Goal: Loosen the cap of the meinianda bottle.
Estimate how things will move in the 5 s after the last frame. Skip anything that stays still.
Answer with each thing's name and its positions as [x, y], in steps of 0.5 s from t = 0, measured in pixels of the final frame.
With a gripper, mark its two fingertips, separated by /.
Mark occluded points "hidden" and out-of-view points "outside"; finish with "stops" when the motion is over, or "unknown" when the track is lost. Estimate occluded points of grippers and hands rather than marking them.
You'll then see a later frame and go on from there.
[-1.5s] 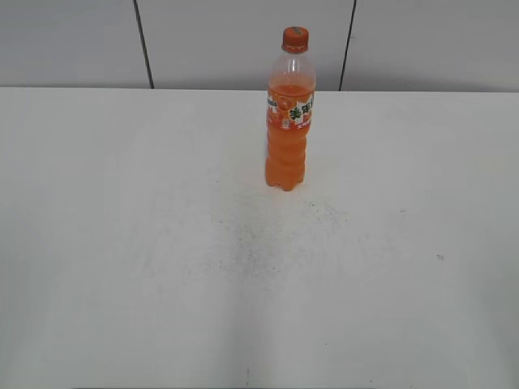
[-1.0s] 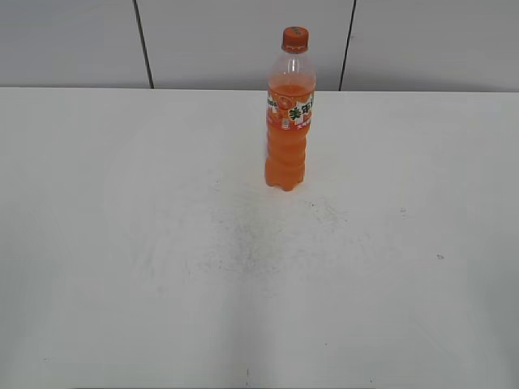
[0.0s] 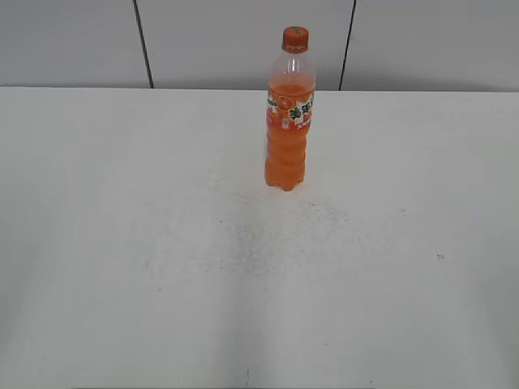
orange soda bottle: [289, 115] [289, 115] [289, 115] [289, 115] [289, 115] [289, 115] [289, 115] [289, 115] [289, 115] [290, 115] [331, 135]
orange bottle cap: [295, 38] [295, 38] [295, 38] [295, 38] [295, 38] [295, 38] [295, 38] [295, 38] [295, 38] [296, 38] [344, 56]
robot's left gripper: outside outside [39, 48]/[74, 59] [177, 104]/[187, 122] [239, 129]/[250, 148] [262, 134]/[275, 151] [271, 136]/[286, 154] [275, 130]/[291, 148] [286, 130]/[303, 148] [289, 136]/[302, 149] [304, 144]/[315, 159]

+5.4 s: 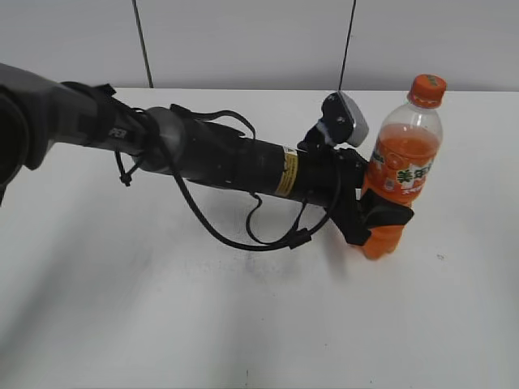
orange soda bottle: [402, 169] [418, 176] [417, 168] [418, 175] stops
orange bottle cap: [427, 89] [448, 98] [444, 85] [447, 102] stops
robot's left gripper: [390, 191]/[402, 213] [406, 200]/[420, 224] [407, 191]/[423, 213] [407, 196]/[420, 220] stops
robot's right gripper: outside outside [461, 68]/[499, 61] [441, 87]/[478, 80] [430, 101]/[458, 97] [434, 103]/[454, 98] [451, 112]/[446, 92] [445, 72]/[459, 38] [442, 77]/[488, 74] [427, 100]/[463, 98] [434, 103]/[454, 98]

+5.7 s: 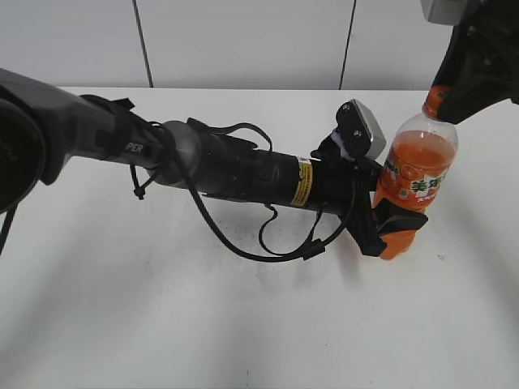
robot's right gripper: [447, 113]/[441, 90] [451, 88]/[460, 50] [439, 64]/[486, 65] [431, 88]/[471, 88] [425, 99]/[460, 99] [432, 102]/[451, 98] [448, 111]/[441, 90] [453, 103]/[444, 68] [437, 81]/[466, 67] [441, 86]/[482, 85] [423, 91]/[461, 93]

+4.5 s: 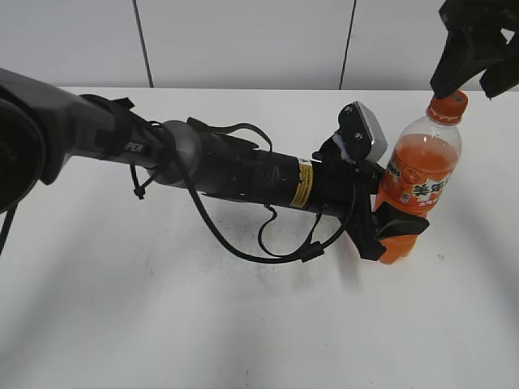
robot's right gripper: [441, 87]/[482, 87] [423, 93]/[460, 94] [430, 102]/[453, 100] [440, 113]/[437, 93] [436, 113]/[432, 78] [445, 79]/[490, 69] [436, 93]/[477, 91] [438, 94]/[459, 93] [443, 101]/[449, 86] [446, 110]/[443, 76] [440, 84]/[469, 62]

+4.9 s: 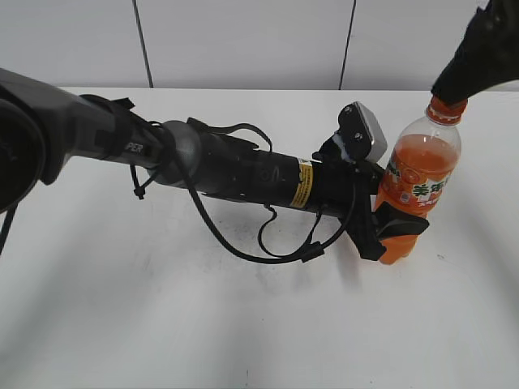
robot's right gripper: [445, 90]/[464, 59] [437, 85]/[477, 82] [433, 99]/[462, 97] [440, 106]/[449, 92] [435, 118]/[430, 80] [444, 77]/[478, 61] [435, 87]/[483, 87] [439, 95]/[463, 95] [448, 104]/[450, 86] [450, 103]/[444, 83] [450, 111]/[443, 67]

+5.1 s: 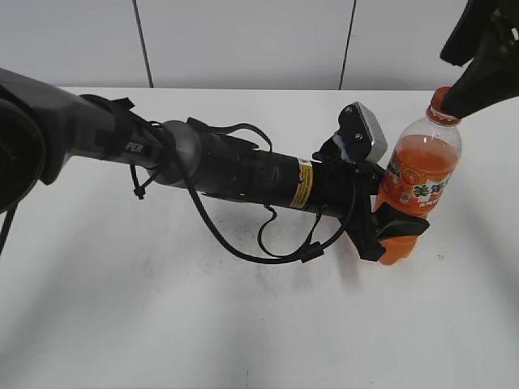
orange bottle cap: [448, 102] [449, 102] [449, 102] [448, 101] [454, 98] [517, 64] hidden [482, 216] [472, 217] [465, 217] [465, 217]
robot's left gripper: [408, 201]/[421, 226] [408, 201]/[421, 226] [408, 201]/[421, 226] [408, 201]/[421, 226] [408, 201]/[421, 226] [408, 201]/[421, 226] [408, 200]/[421, 225] [407, 196]/[420, 221] [407, 196]/[420, 220] [405, 195]/[419, 219] [396, 200]/[412, 235]
robot's right gripper: [453, 102]/[451, 58] [436, 63]/[489, 71] [436, 94]/[466, 96] [439, 98]/[457, 92] [445, 102]/[447, 84] [512, 61]/outside outside [476, 211]/[494, 209] [460, 217]/[495, 217] [461, 202]/[502, 202] [469, 181]/[511, 181]

